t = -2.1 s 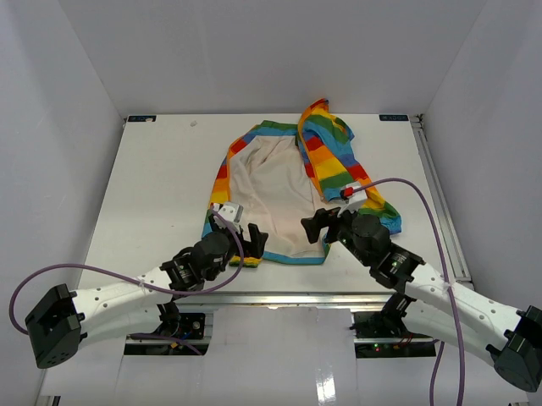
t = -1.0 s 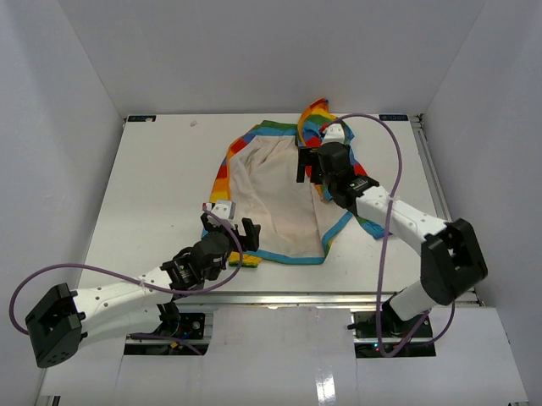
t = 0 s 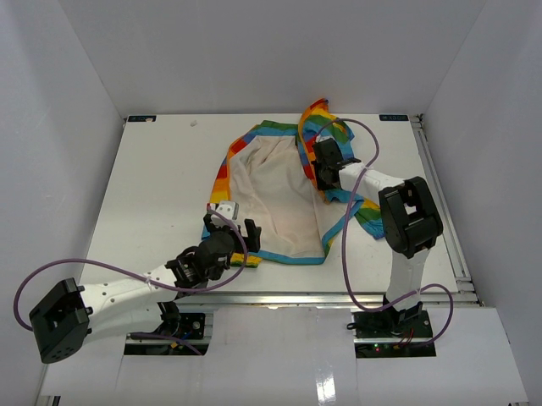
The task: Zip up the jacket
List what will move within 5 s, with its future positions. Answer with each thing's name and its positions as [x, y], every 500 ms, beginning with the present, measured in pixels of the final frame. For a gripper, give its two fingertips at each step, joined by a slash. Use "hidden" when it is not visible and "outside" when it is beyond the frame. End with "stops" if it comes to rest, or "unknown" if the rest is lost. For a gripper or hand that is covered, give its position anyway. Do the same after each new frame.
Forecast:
rainbow striped jacket: [295, 189] [295, 189] [295, 194] [296, 199] stops
robot's left gripper: [232, 223]/[259, 227] [245, 223]/[270, 230] [257, 225]/[276, 229] [276, 230]/[290, 234] [288, 234]/[297, 239] [296, 240]/[297, 240] [292, 240]/[298, 244] [293, 236]/[300, 240] [299, 235]/[305, 239] [304, 250]/[309, 256] [289, 232]/[296, 236]
robot's right gripper: [325, 185]/[325, 185] [319, 181]/[319, 181] [304, 217]/[304, 217] [297, 221]/[297, 221] [292, 223]/[292, 223] [293, 223]/[293, 223] stops

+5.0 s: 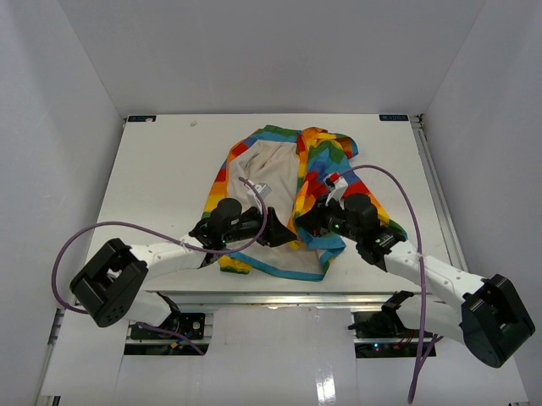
robot's right gripper: [295, 220]/[295, 220] [294, 222]/[294, 222] [292, 223]/[298, 220] [293, 224]/[299, 221] [294, 227]/[299, 225] [296, 229]/[302, 226] [302, 226]/[303, 224] [290, 238]/[291, 236] [289, 238]/[291, 235] [291, 236]/[294, 233] [289, 244]/[292, 240]

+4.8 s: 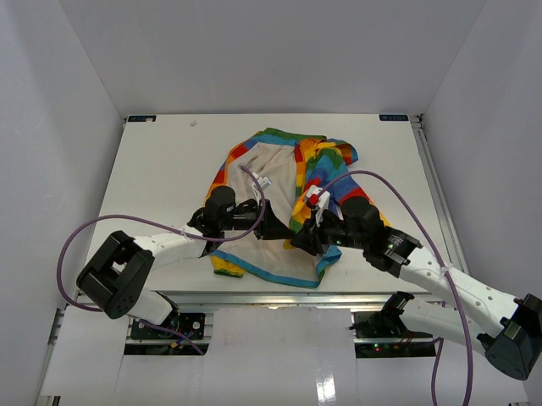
robot's left gripper: [294, 235]/[294, 235] [294, 235]/[294, 235] [293, 234]/[293, 234] [292, 234]/[292, 234] [290, 235]/[290, 235] [289, 234]/[289, 234] [283, 232]/[283, 232] [284, 234]/[284, 234] [284, 235]/[284, 235] [283, 235]/[283, 235] [283, 235]/[284, 240]
robot's right gripper: [290, 242]/[292, 238] [291, 241]/[293, 236] [291, 241]/[293, 237] [291, 240]/[291, 240] [290, 238]/[290, 238] [285, 246]/[285, 246] [288, 243]/[291, 237] [287, 238]/[292, 231] [282, 238]/[287, 229] [281, 240]/[282, 236] [279, 242]/[279, 242]

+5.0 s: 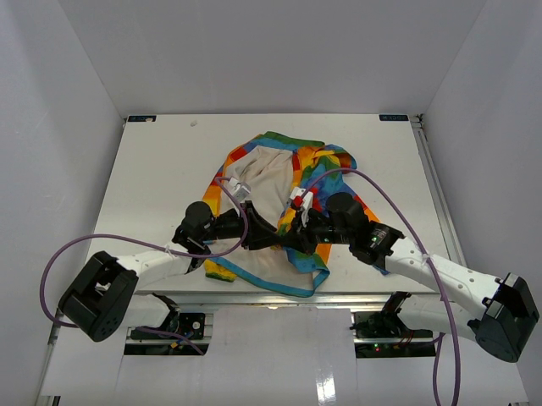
robot's left gripper: [283, 234]/[284, 240] [284, 237]/[284, 237] [285, 237]/[285, 238] [285, 236]/[285, 237] [285, 233]/[285, 239] [264, 199]/[274, 201] [218, 209]/[236, 208] [191, 220]/[207, 218] [197, 234]/[211, 232] [209, 237]/[209, 237] [211, 236]/[211, 236]
robot's right gripper: [279, 242]/[279, 242] [278, 244]/[279, 242] [279, 245]/[282, 239] [277, 244]/[279, 238] [279, 244]/[279, 244] [284, 238]/[284, 238] [288, 236]/[288, 236] stops

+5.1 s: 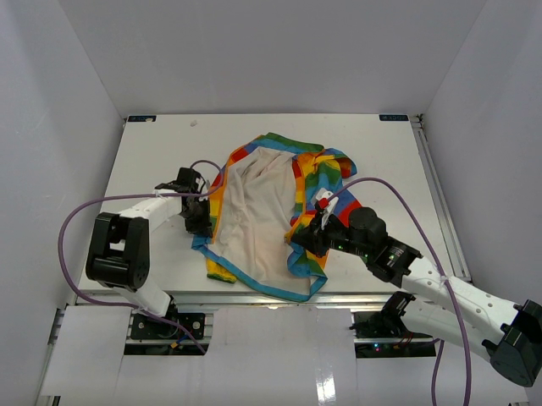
rainbow striped jacket: [287, 216] [287, 216] [288, 216] [289, 216] [290, 218] [290, 224] [290, 228] stops
robot's left gripper: [211, 235]/[211, 235] [211, 231]/[211, 231] [213, 229]/[213, 229] [220, 223]/[220, 223] [242, 202]/[242, 202] [249, 202]/[249, 202] [252, 215]/[252, 215] [254, 223]/[254, 223] [255, 230]/[255, 230] [255, 234]/[255, 234] [251, 233]/[251, 233]
robot's right gripper: [291, 237]/[291, 237] [291, 237]/[291, 237] [291, 237]/[291, 237] [290, 238]/[290, 238] [286, 235]/[286, 235] [279, 237]/[279, 237] [271, 235]/[271, 235] [269, 239]/[269, 239] [265, 241]/[265, 241] [264, 239]/[264, 239] [263, 235]/[263, 235]

